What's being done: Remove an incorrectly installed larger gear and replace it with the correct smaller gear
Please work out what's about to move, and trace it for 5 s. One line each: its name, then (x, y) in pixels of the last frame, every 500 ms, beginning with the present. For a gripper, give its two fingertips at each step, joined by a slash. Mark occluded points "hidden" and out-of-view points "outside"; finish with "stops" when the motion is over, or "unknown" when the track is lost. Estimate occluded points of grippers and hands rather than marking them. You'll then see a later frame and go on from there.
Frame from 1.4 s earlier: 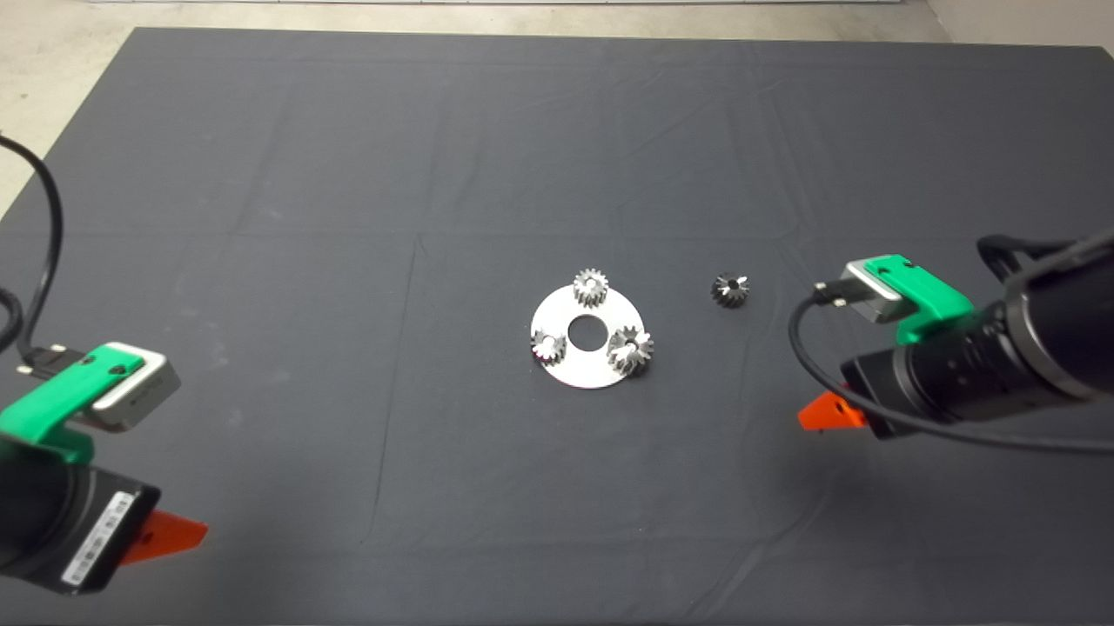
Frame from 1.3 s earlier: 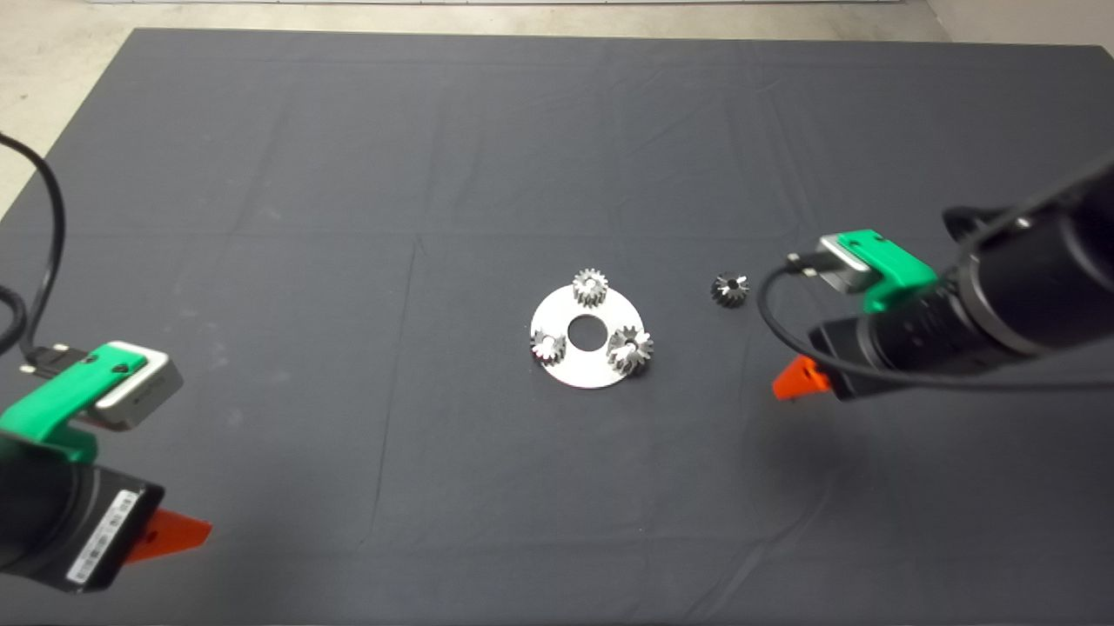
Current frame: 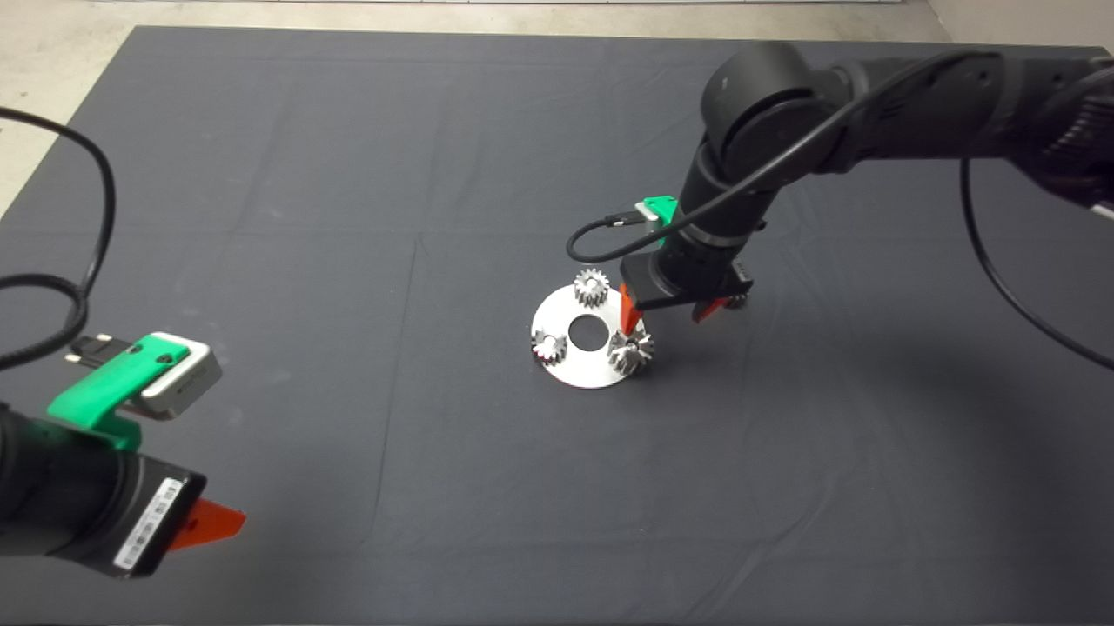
robot's right gripper: (637, 329)/(697, 320) (621, 342)/(679, 333) (619, 363)/(676, 354) (601, 360)/(657, 349) (597, 351)/(653, 341) (586, 353)/(648, 341) (590, 352)/(642, 342) (592, 351)/(642, 341) stops

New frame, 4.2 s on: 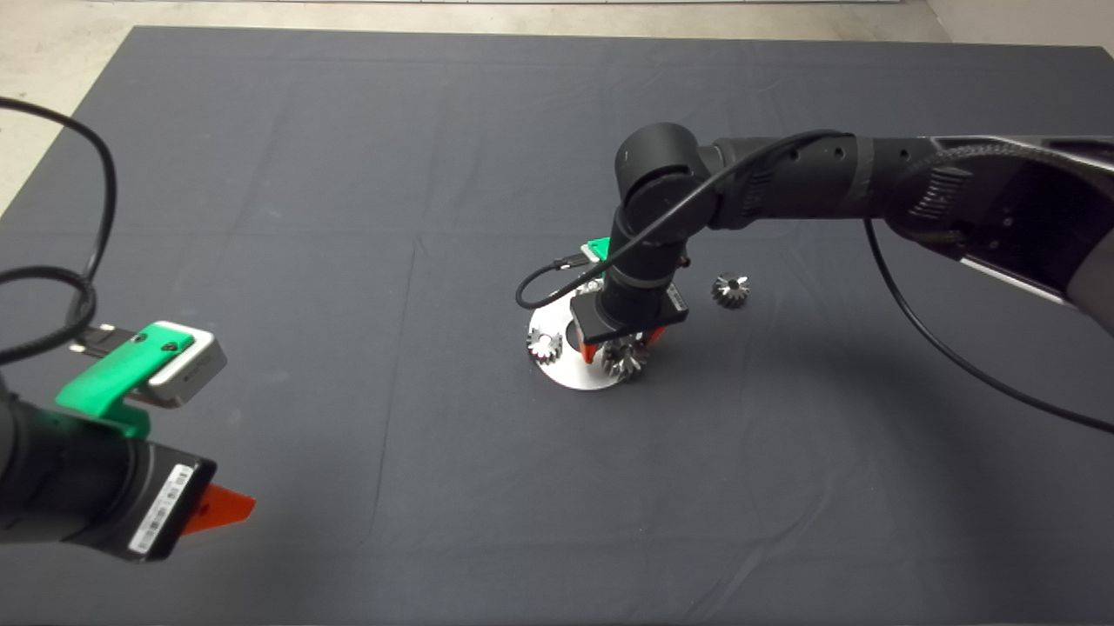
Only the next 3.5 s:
large metal gear: (625, 355) (622, 356) (620, 358) (620, 358) (620, 358) (619, 357) (620, 291) (621, 231)
robot's left gripper: (171, 481)/(244, 500) (171, 481)/(244, 500) (171, 481)/(244, 500) (171, 478)/(244, 496) (171, 473)/(245, 490) (172, 465)/(245, 480) (173, 463)/(246, 478) (192, 463)/(263, 477)
robot's right gripper: (590, 359)/(639, 347) (594, 358)/(639, 347) (599, 357)/(635, 348) (600, 357)/(634, 349) (601, 357)/(633, 349) (602, 356)/(632, 349) (598, 295)/(628, 288) (639, 241)/(671, 236)

